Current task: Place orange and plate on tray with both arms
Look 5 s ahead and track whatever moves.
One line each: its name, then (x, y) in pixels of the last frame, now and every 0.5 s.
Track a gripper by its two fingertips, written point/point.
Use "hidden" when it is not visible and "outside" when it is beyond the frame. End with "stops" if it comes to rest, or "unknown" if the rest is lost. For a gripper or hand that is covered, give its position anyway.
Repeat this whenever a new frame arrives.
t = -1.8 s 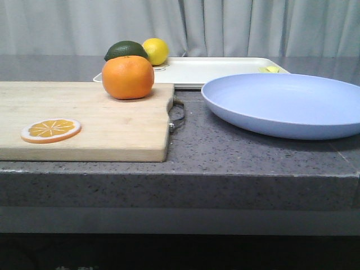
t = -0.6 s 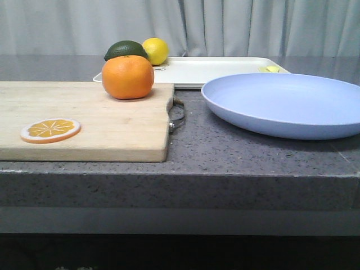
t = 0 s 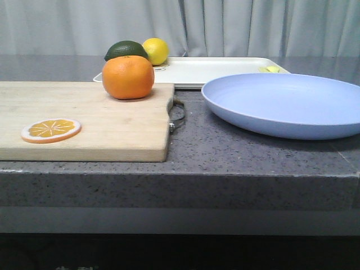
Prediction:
whole orange: (128, 77) (128, 77) (128, 77) (128, 77) (128, 77) (170, 61) (213, 44) (256, 54) (272, 82) (271, 88) (271, 88)
robot's left gripper: outside outside outside outside (103, 41)/(140, 43) (124, 81)/(156, 85) (169, 53)/(200, 57) (260, 56)/(299, 61) (263, 84)/(308, 95) outside outside

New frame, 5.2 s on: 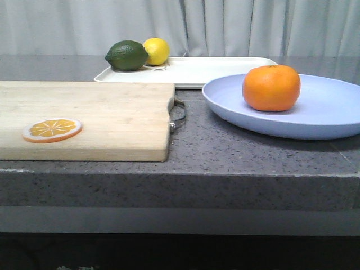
whole orange: (271, 88) (271, 88) (271, 88) (261, 87) (242, 74) (215, 54) (191, 54) (178, 57) stops
light blue plate: (290, 105) (290, 105) (290, 105) (282, 102) (266, 85) (237, 63) (211, 62) (207, 65) stops
robot's right gripper: outside outside (358, 89)/outside outside outside (294, 57)/(297, 59) (262, 58)/(266, 61) (260, 36)/(274, 50) outside outside outside

